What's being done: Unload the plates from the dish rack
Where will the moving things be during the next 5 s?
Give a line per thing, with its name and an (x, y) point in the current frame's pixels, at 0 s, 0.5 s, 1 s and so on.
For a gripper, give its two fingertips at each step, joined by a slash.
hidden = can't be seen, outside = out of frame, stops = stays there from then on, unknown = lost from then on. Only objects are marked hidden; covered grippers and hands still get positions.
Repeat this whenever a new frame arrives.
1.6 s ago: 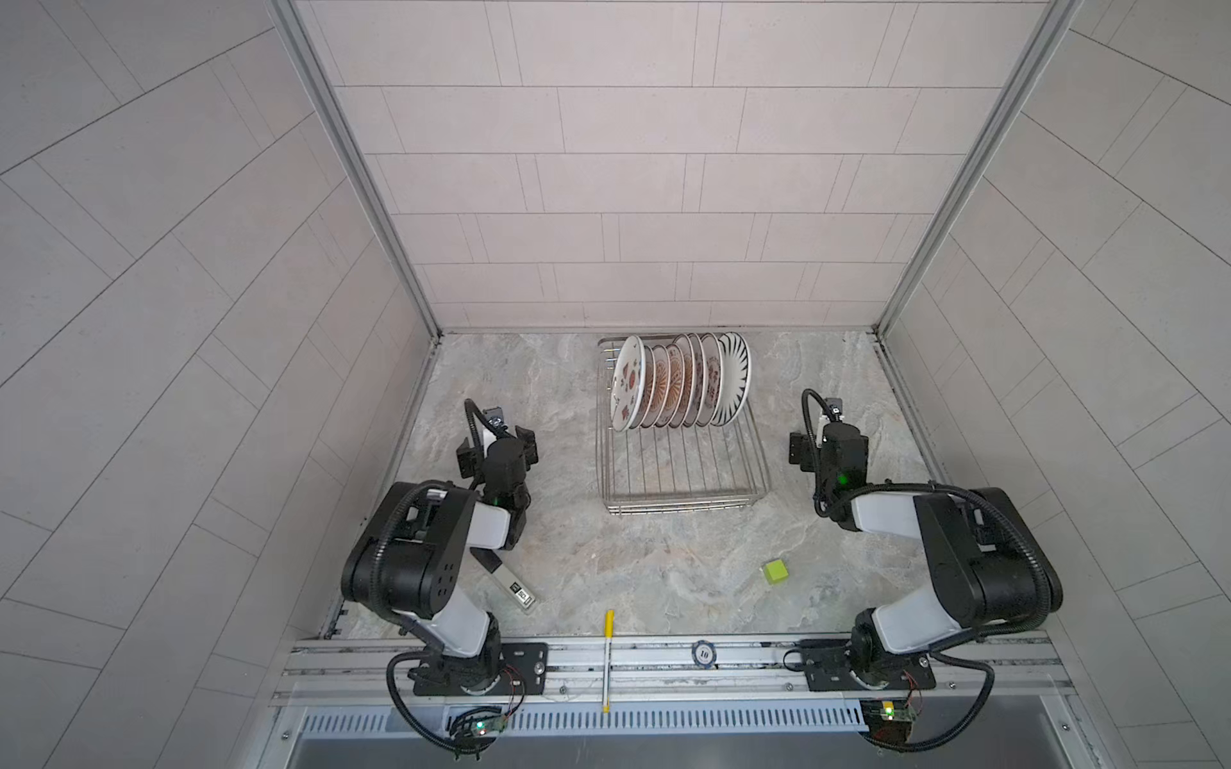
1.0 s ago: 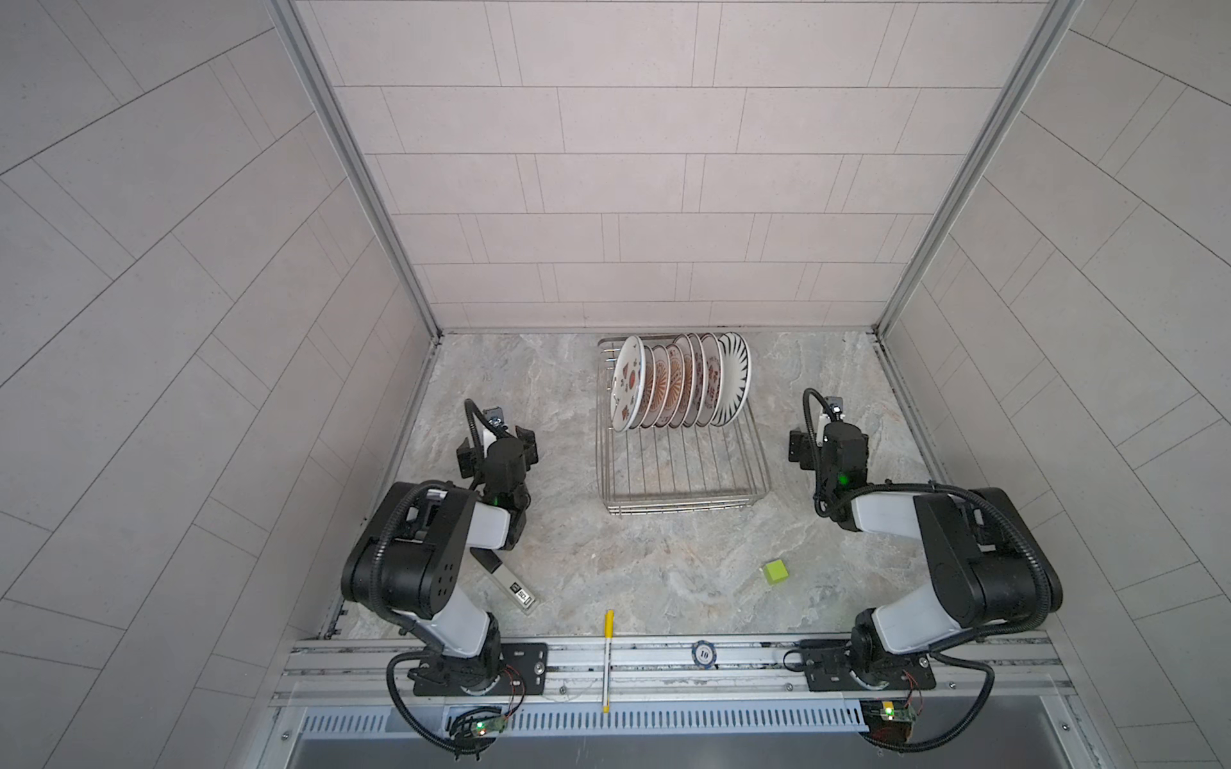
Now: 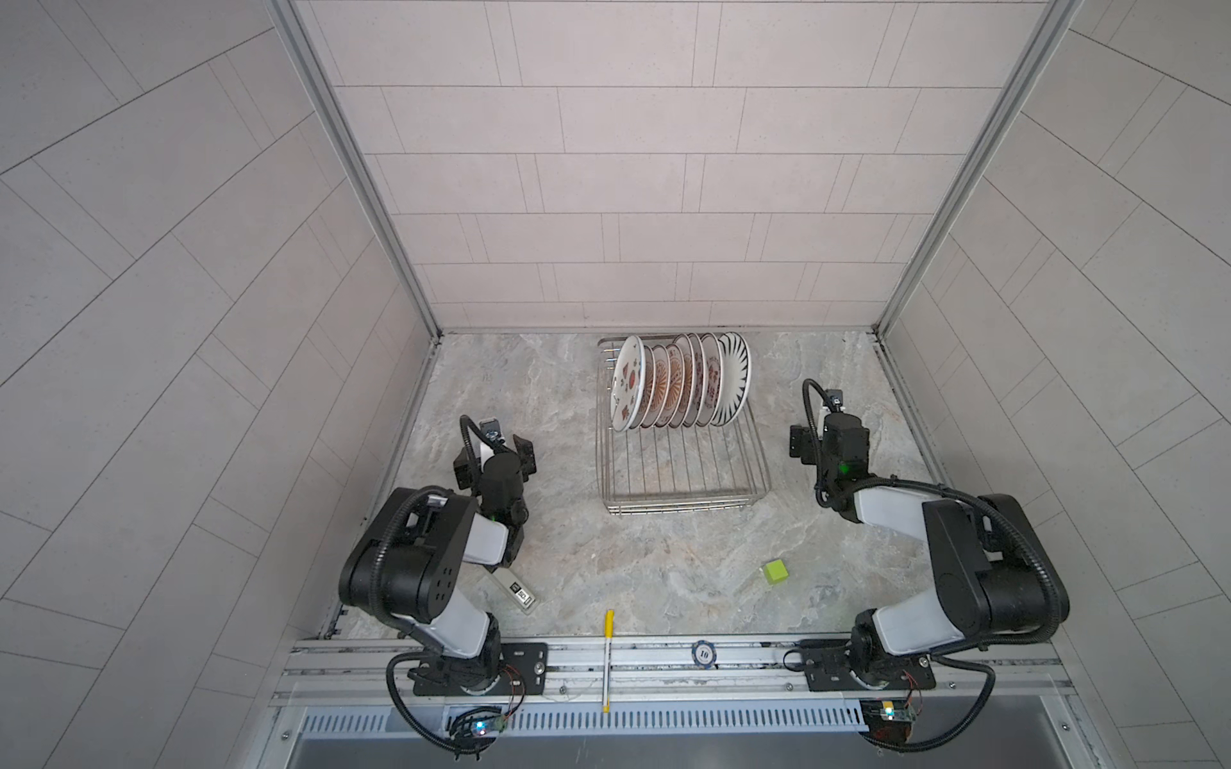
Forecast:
left gripper: (462, 458)/(525, 438) (490, 408)/(545, 394) (519, 358)/(565, 349) (528, 366)/(569, 357) (529, 366)/(571, 355) (517, 376)/(556, 363) (527, 381)/(567, 370) stops
right gripper: (794, 429)/(860, 436) (796, 406)/(835, 396) (798, 383)/(811, 356) (769, 376)/(775, 345) (742, 366)/(745, 335) (683, 368)/(689, 341) (628, 372)/(652, 356) (617, 375)/(640, 365) stops

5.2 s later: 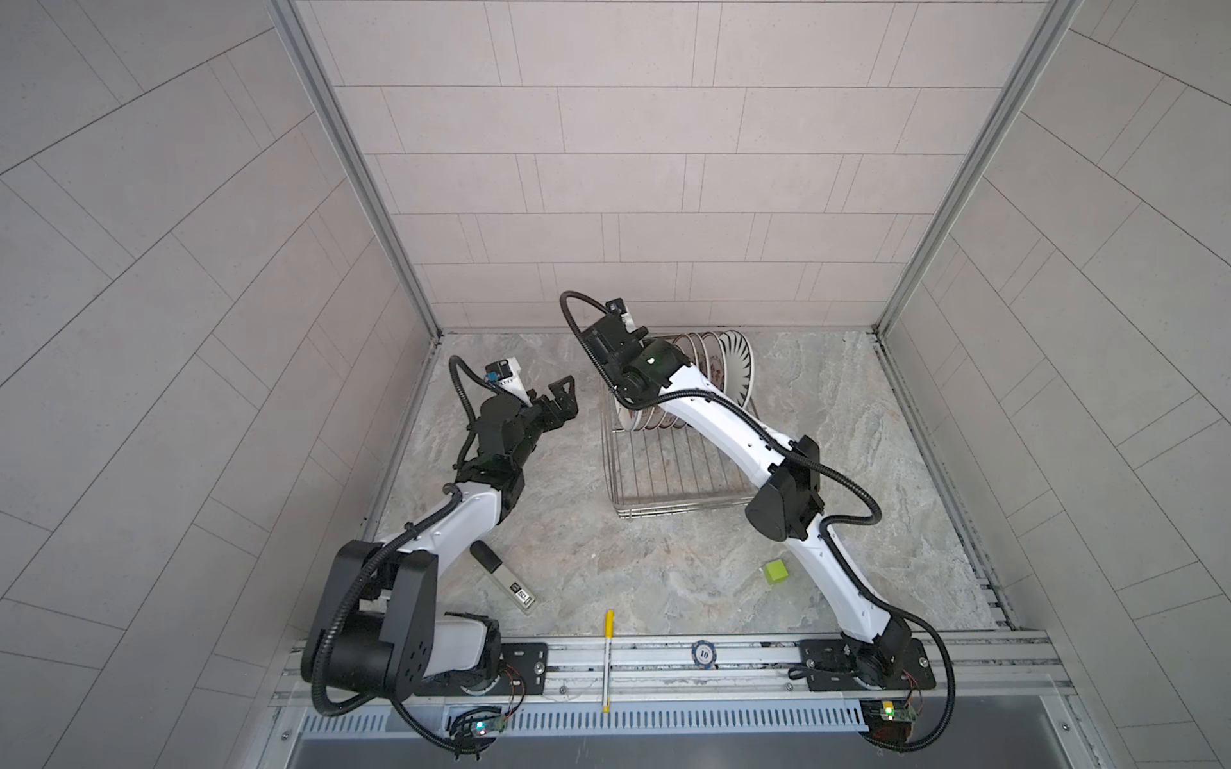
white watermelon-pattern plate: (631, 383) (627, 377) (624, 372) (637, 373) (653, 389) (644, 392) (640, 384) (637, 384) (637, 391) (629, 393) (594, 388)
left gripper: (533, 388)/(571, 375) (530, 385)/(569, 371) (528, 381)/(566, 368) (540, 395)/(576, 383) (569, 406)/(597, 396) (600, 402)/(612, 398) (600, 400)/(606, 396) (596, 398)/(600, 394) (596, 402)/(600, 398) (590, 404)/(594, 400) (559, 404)/(562, 401)
right gripper: (625, 371)/(633, 369) (623, 365)/(631, 363) (622, 359)/(629, 357) (654, 348)/(658, 345) (685, 360)/(689, 356) (681, 363)/(685, 360) (679, 358)/(683, 354) (673, 358)/(677, 354) (665, 362)/(681, 357) (673, 361)/(695, 358) (672, 366)/(697, 364)

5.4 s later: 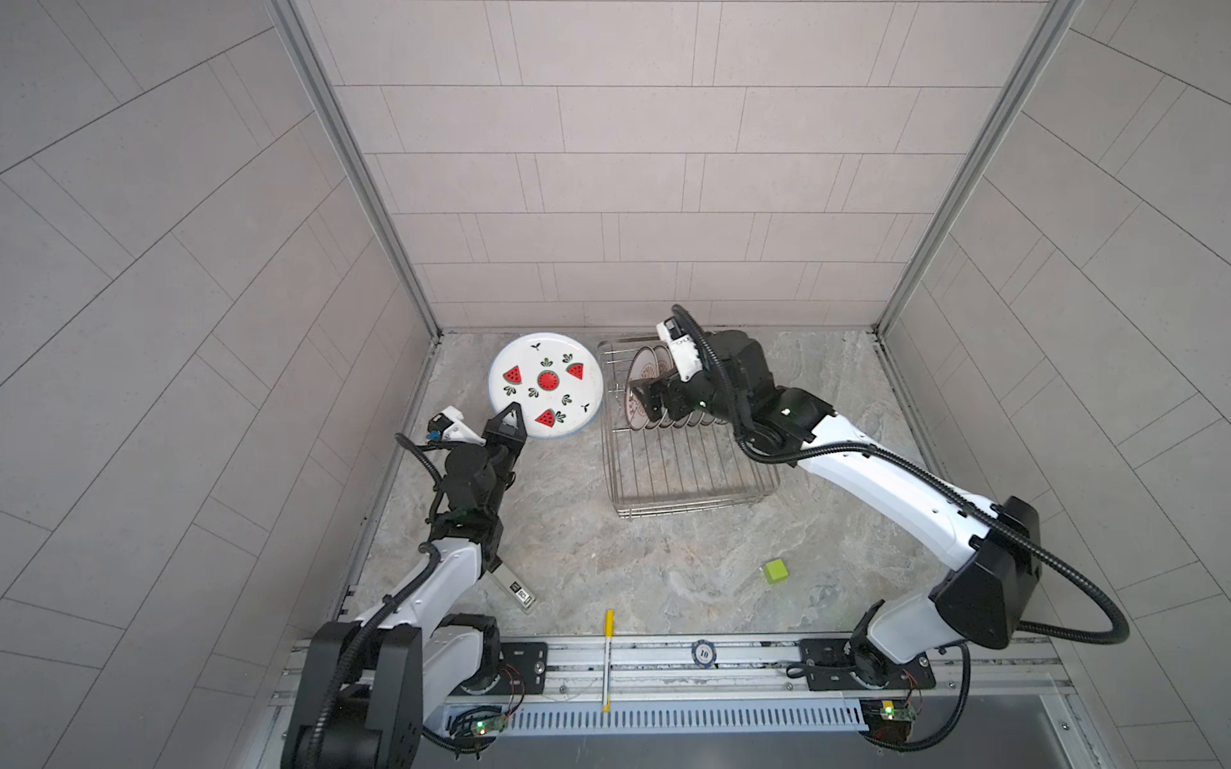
white watermelon-pattern plate: (546, 384) (517, 404) stops
left gripper: (516, 406)/(517, 402) (492, 427)/(494, 423) (496, 433)/(500, 429) (500, 421)/(504, 417) (499, 414)/(502, 410) (496, 414)/(500, 408) (499, 417)/(497, 404) (498, 420)/(486, 401) (491, 417)/(468, 398) (525, 395)/(535, 379) (571, 388)/(609, 381)
right gripper: (631, 386)/(664, 381) (569, 415)/(596, 409) (542, 427)/(569, 419) (533, 433)/(560, 423) (531, 429)/(558, 420) (529, 427)/(556, 419) (530, 427)/(557, 419) (533, 423)/(560, 415) (548, 404)/(576, 399) (628, 385)/(655, 381) (705, 387)/(716, 367)

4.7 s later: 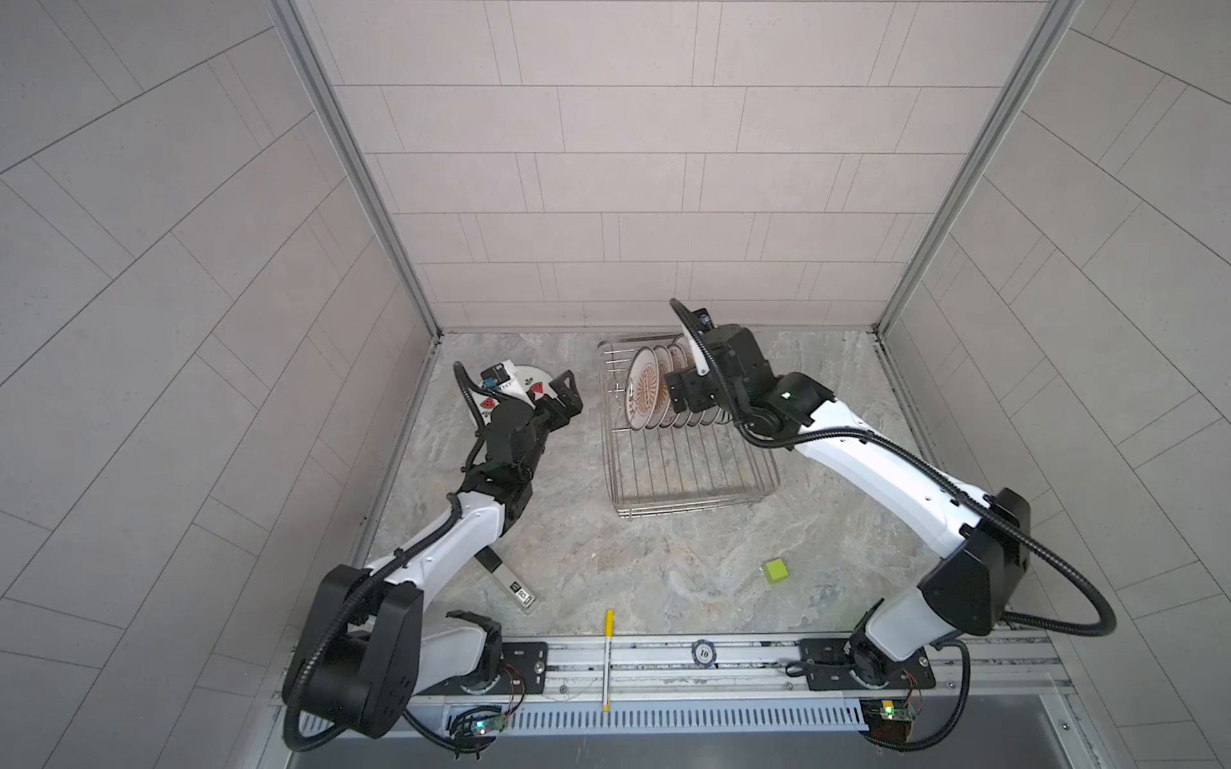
white plate with dark radial stripes: (733, 377) (733, 377) (733, 377) (733, 377) (733, 377) (733, 377) (733, 377) (744, 371) (767, 369) (769, 380) (738, 386)
left gripper: (542, 384)/(571, 371) (591, 390)/(635, 388) (619, 394)/(662, 400) (628, 397)/(670, 402) (633, 398)/(675, 404) (632, 398)/(674, 404) (631, 398)/(673, 404) (623, 392)/(665, 396) (612, 392)/(656, 396) (618, 395)/(659, 402) (621, 398)/(655, 404)
right gripper: (665, 379)/(690, 375) (731, 392)/(733, 361) (731, 377)/(746, 365) (729, 377)/(744, 369) (727, 376)/(741, 371) (728, 376)/(739, 372) (729, 375)/(737, 373) (741, 371)/(748, 369) (760, 373)/(767, 371) (781, 387)/(785, 384) (757, 387)/(762, 384)

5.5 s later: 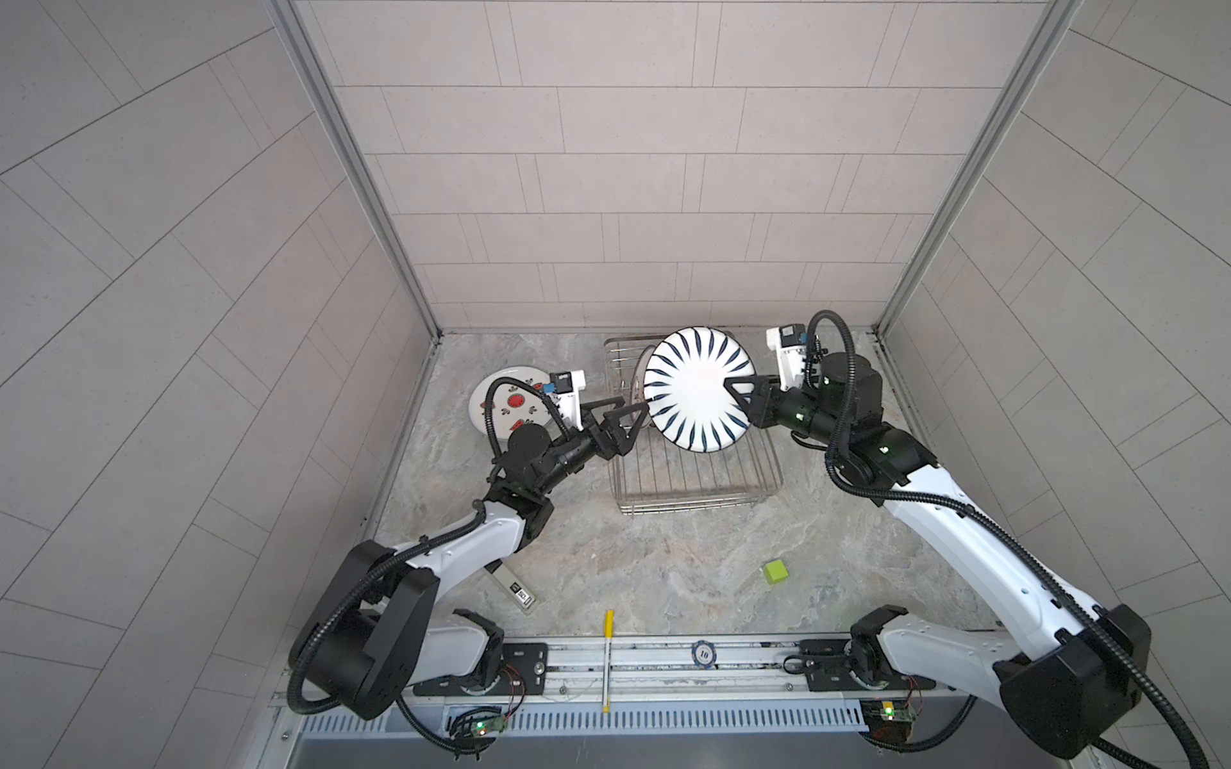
white plate with dark radial stripes: (698, 390) (680, 388) (669, 387) (658, 386) (657, 394) (647, 399) (603, 392) (559, 385) (524, 389) (509, 399) (505, 397)
left gripper: (623, 400)/(648, 404) (628, 400)/(644, 401) (627, 400)/(636, 399) (625, 400)/(629, 398) (624, 406)/(628, 404) (615, 411)/(619, 409) (575, 408)/(579, 405) (535, 405)/(539, 402) (504, 411)/(508, 408) (492, 420)/(496, 416) (491, 418)/(495, 414)
right gripper: (723, 383)/(729, 381) (705, 379)/(710, 377) (693, 377)/(698, 375) (681, 375)/(687, 373) (676, 382)/(690, 377) (667, 388)/(689, 380) (644, 385)/(669, 377) (621, 382)/(650, 375) (582, 389)/(612, 383) (542, 403)/(571, 399) (543, 406)/(571, 400)

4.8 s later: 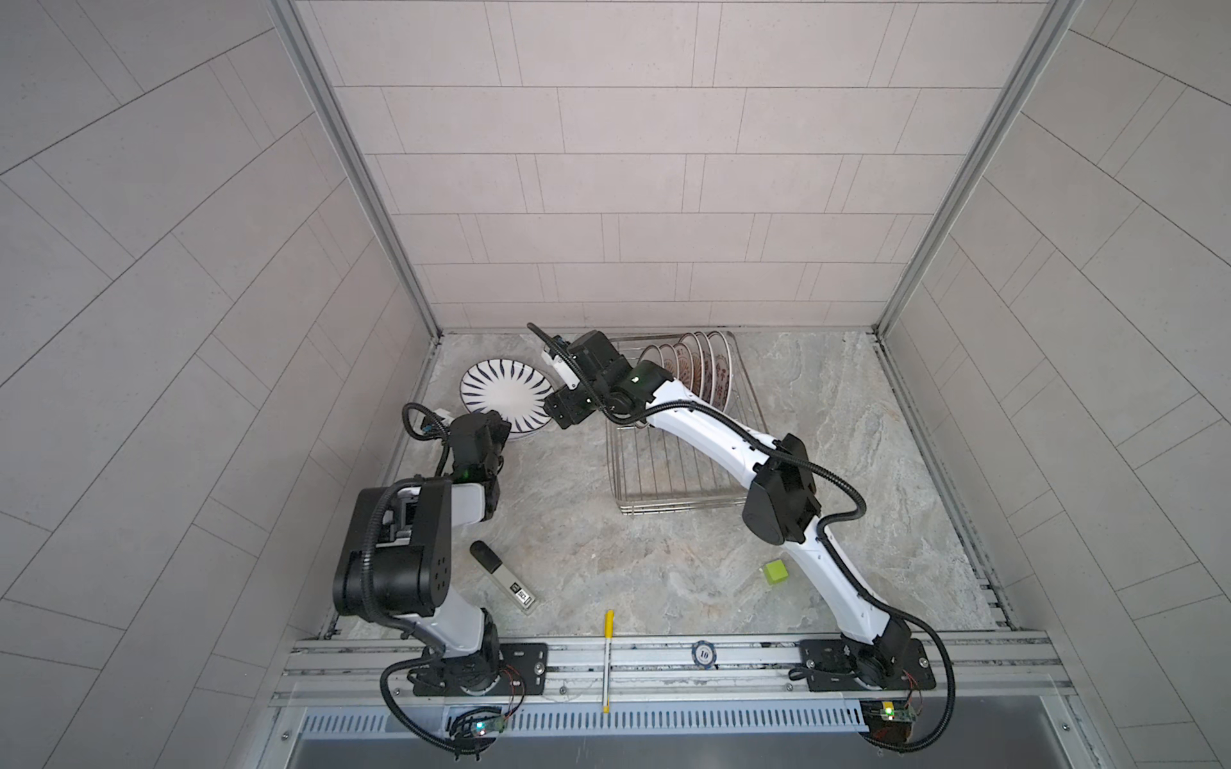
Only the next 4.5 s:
left gripper: (492, 415)/(496, 411) (489, 421)/(492, 417) (489, 422)/(491, 415) (495, 423)/(487, 410) (500, 422)/(487, 406) (504, 421)/(487, 404) (504, 413)/(482, 394) (506, 401)/(508, 385) (533, 405)/(567, 391) (564, 408)/(609, 403)
right gripper: (542, 406)/(571, 400) (544, 408)/(571, 400) (544, 408)/(571, 400) (545, 409)/(572, 401) (546, 409)/(573, 402) (546, 409)/(573, 402) (549, 407)/(576, 401) (585, 402)/(613, 396) (661, 402)/(675, 383) (710, 399)/(713, 369)

